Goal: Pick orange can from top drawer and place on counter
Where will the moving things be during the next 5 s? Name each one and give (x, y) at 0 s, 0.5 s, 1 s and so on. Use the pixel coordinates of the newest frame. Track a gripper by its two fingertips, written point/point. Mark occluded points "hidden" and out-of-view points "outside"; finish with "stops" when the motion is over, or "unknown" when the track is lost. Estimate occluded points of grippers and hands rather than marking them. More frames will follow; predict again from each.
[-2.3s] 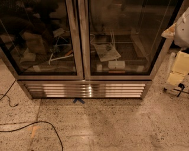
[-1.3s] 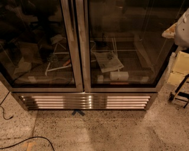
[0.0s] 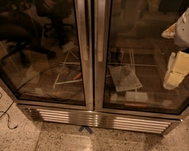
white robot gripper with yellow fingers: (162, 35)/(167, 88) (161, 35)/(166, 88) (161, 35)/(164, 89) (150, 36)/(154, 92) (131, 34)/(139, 90) (126, 33)/(135, 88) (123, 32)/(131, 88) (120, 30)/(127, 87) (118, 26)/(122, 84) (117, 21)/(118, 81) (117, 19)/(117, 80)

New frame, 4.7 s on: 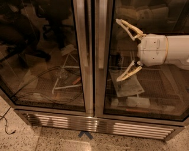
white robot gripper with yellow fingers: (116, 20)/(117, 80) (117, 17)/(117, 79) (119, 13)/(117, 76) (119, 12)/(116, 74) (110, 26)/(109, 61) (103, 38)/(103, 46) (104, 36)/(104, 41) (105, 33)/(105, 37) (105, 34)/(105, 37) (106, 34)/(106, 36) (107, 33)/(107, 35)

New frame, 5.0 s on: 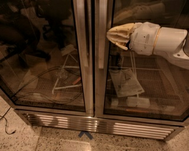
white robot gripper with yellow fingers: (107, 33)/(107, 35) (104, 32)/(104, 35) (104, 32)/(104, 35) (103, 32)/(103, 36) (103, 33)/(103, 36) (103, 33)/(103, 36) (102, 33)/(102, 36) (102, 33)/(102, 36) (102, 33)/(102, 37) (102, 34)/(102, 37) (101, 35)/(101, 37)

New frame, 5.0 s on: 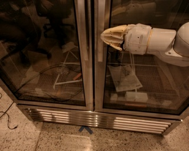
white robot gripper with yellow fingers: (101, 35)/(101, 37) (102, 32)/(102, 35) (102, 31)/(102, 34) (103, 27)/(103, 30) (104, 24)/(104, 27) (104, 24)/(104, 27) (104, 24)/(104, 27) (106, 17)/(105, 35) (110, 0)/(108, 50) (112, 0)/(107, 47) (116, 0)/(105, 41)

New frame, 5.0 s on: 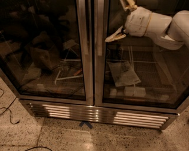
white robot gripper with yellow fingers: (116, 0)/(105, 41) (125, 0)/(111, 40) (135, 0)/(116, 40) (139, 0)/(120, 43) (135, 0)/(121, 52) (133, 0)/(124, 53) (133, 0)/(129, 56) (133, 1)/(133, 59) (132, 5)/(133, 61) (124, 9)/(123, 56) (113, 23)/(112, 44)

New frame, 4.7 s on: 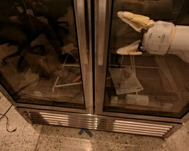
white robot gripper with yellow fingers: (118, 14)/(117, 52) (111, 28)/(110, 40) (108, 32)/(108, 35) (107, 31)/(107, 34) (105, 30)/(105, 33) (105, 30)/(105, 33) (104, 30)/(104, 33) (103, 29)/(103, 32) (102, 28)/(102, 32) stops

